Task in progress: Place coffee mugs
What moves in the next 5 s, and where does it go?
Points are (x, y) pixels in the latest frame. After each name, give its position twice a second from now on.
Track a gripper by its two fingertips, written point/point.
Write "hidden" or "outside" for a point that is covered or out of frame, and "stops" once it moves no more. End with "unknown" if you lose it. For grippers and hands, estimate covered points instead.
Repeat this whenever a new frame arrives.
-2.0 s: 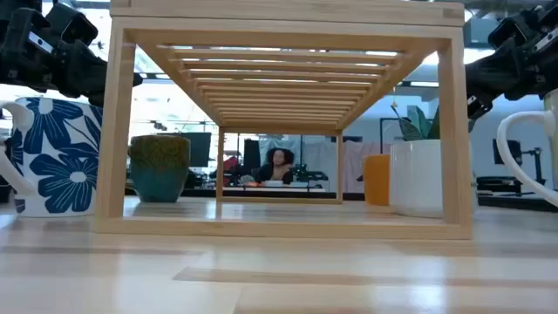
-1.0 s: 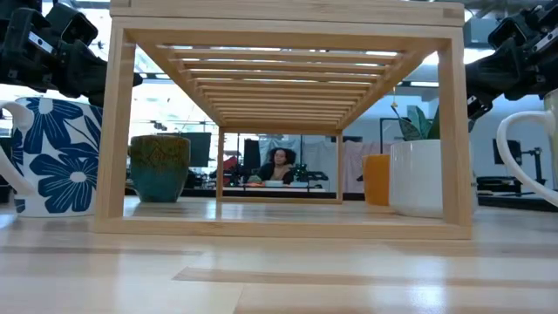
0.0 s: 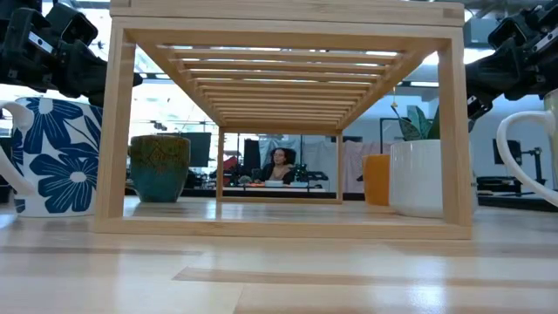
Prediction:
orange mug: (386, 180) (386, 180) (386, 180) (386, 180) (386, 180) (386, 180) (386, 180) (389, 180) (390, 157) (381, 115) (371, 89)
robot's right gripper: (449, 77)/(446, 80) (449, 77)/(446, 80) (449, 77)/(446, 80) (441, 25)/(439, 28) (409, 90)/(410, 90) (400, 136)/(398, 128) (393, 151)/(392, 143) (392, 169)/(392, 160) (391, 150)/(391, 149) (386, 104)/(386, 103) (367, 61)/(367, 60)

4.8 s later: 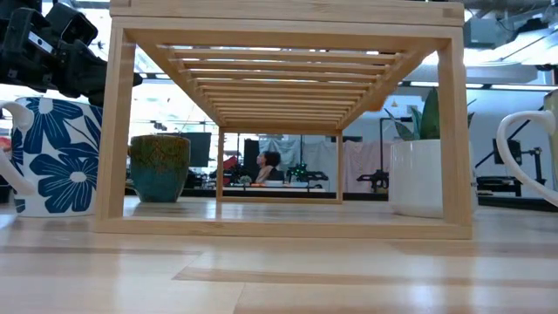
robot's left gripper: (136, 83)/(136, 83) (136, 83)/(136, 83) (136, 83)/(136, 83) (136, 83)/(136, 83) (136, 83)/(136, 83) (136, 83)/(136, 83) (136, 83)/(136, 83) (136, 83)/(136, 83) (136, 83)/(136, 83) (149, 58)/(149, 58) (153, 96)/(152, 96)
robot's right gripper: (375, 76)/(375, 76) (352, 62)/(352, 61) (342, 74)/(341, 74) (340, 78)/(336, 76) (336, 66)/(333, 63) (345, 47)/(341, 46) (428, 50)/(420, 55) (427, 42)/(419, 48) (442, 24)/(434, 33) stops

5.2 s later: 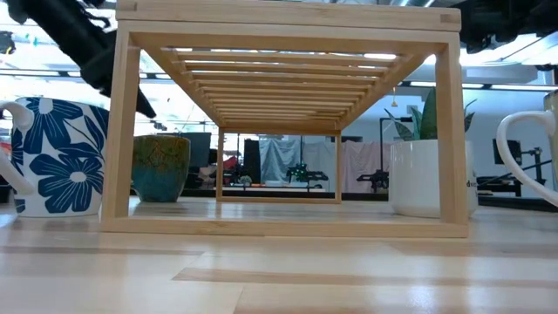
teal and brown glazed mug: (159, 168) (159, 168) (146, 166) hidden hidden hidden hidden hidden hidden hidden hidden
robot's left gripper: (153, 113)/(151, 115) (155, 149)/(153, 152) (143, 163)/(143, 165) (177, 89)/(177, 89) (241, 57)/(241, 57) (246, 79)/(246, 79) (247, 79)/(246, 79) (247, 80)/(247, 80) (256, 69)/(257, 70) (264, 24)/(266, 19) (216, 3)/outside
robot's right gripper: (440, 21)/(433, 30) (441, 31)/(434, 39) stops

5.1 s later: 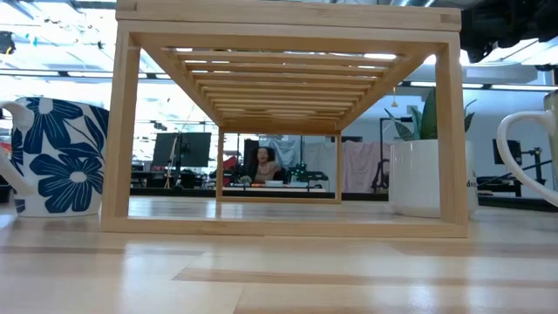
cream mug with white handle: (542, 150) (542, 150) (542, 150) (542, 150) (543, 150) (545, 150) (520, 19) (387, 1) (352, 1) (348, 1) (345, 1)
robot's left gripper: (199, 13)/(196, 3) (165, 14)/(158, 3) (164, 23)/(157, 12) (164, 25)/(157, 15) stops
robot's right gripper: (441, 30)/(434, 39) (441, 15)/(434, 30) (542, 27)/(526, 51) outside/(552, 101) outside/(543, 125) outside outside/(512, 2) outside (350, 45)/(350, 46) (349, 47)/(349, 48) (337, 43)/(337, 45)

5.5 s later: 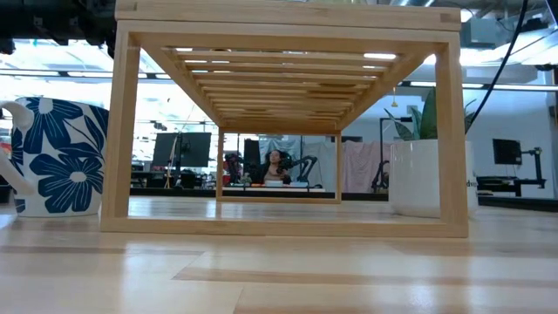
robot's left gripper: (165, 28)/(158, 18) (165, 28)/(158, 18) (165, 28)/(158, 18) (165, 33)/(158, 24) (165, 37)/(158, 27) (165, 36)/(158, 27) (165, 36)/(158, 27) (154, 54)/(142, 45) (114, 97)/(100, 96) (98, 109)/(81, 107) (83, 114)/(67, 112)
robot's right gripper: (338, 45)/(339, 47) (343, 46)/(342, 48) (345, 47)/(343, 49) (342, 25)/(341, 27) outside (430, 12)/(424, 21) (433, 10)/(426, 20) (431, 23)/(424, 31) (430, 24)/(423, 33) stops

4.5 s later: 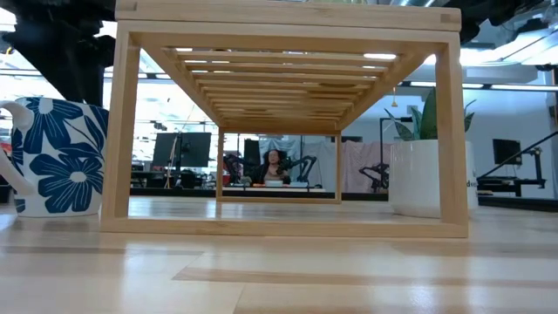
white mug with blue flowers: (56, 157) (56, 157) (56, 157) (54, 157) (50, 156) (47, 120) (94, 28) hidden hidden hidden hidden
robot's left gripper: (98, 109)/(81, 107) (83, 114)/(67, 112) (86, 117)/(73, 115) (74, 134)/(60, 132) (68, 133)/(59, 132) (74, 99)/(74, 99) outside (220, 8)/(220, 8) (232, 29)/(231, 29) (237, 30)/(235, 29) (238, 31)/(236, 30)
robot's right gripper: (432, 27)/(424, 36) (432, 27)/(424, 36) (432, 27)/(424, 36) (432, 27)/(424, 36) (431, 27)/(424, 36) (431, 25)/(424, 34) (428, 29)/(421, 38) (426, 39)/(418, 46) stops

